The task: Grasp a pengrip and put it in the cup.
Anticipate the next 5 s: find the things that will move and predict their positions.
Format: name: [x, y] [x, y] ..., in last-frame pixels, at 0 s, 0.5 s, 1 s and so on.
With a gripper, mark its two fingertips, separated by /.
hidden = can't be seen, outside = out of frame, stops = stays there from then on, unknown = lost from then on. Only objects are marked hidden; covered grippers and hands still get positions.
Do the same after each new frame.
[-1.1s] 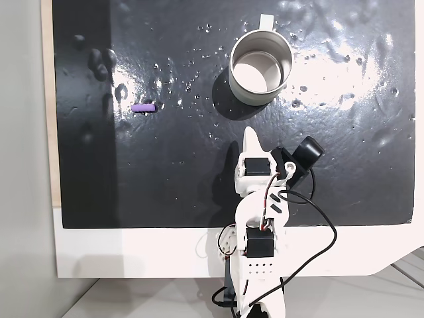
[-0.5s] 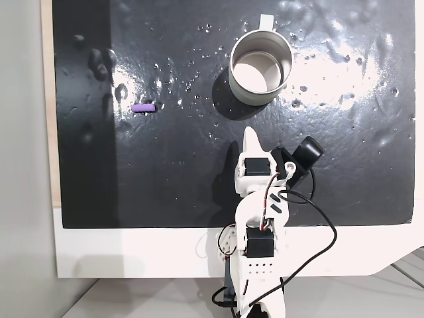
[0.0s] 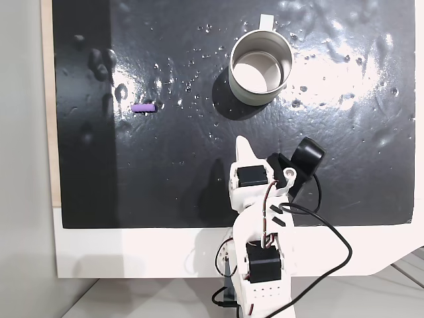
purple pen grip: [143, 108] hidden hidden hidden hidden hidden hidden hidden hidden [195, 59] [262, 54]
gripper: [243, 137]/[243, 137] [217, 110]/[217, 110] [185, 74]/[185, 74] [149, 75]/[149, 75] [135, 100]/[131, 75] [144, 110]/[142, 88] [149, 113]/[147, 103] [137, 102]/[136, 101] [133, 67]/[133, 66] [206, 57]/[206, 56] [268, 53]/[268, 52]

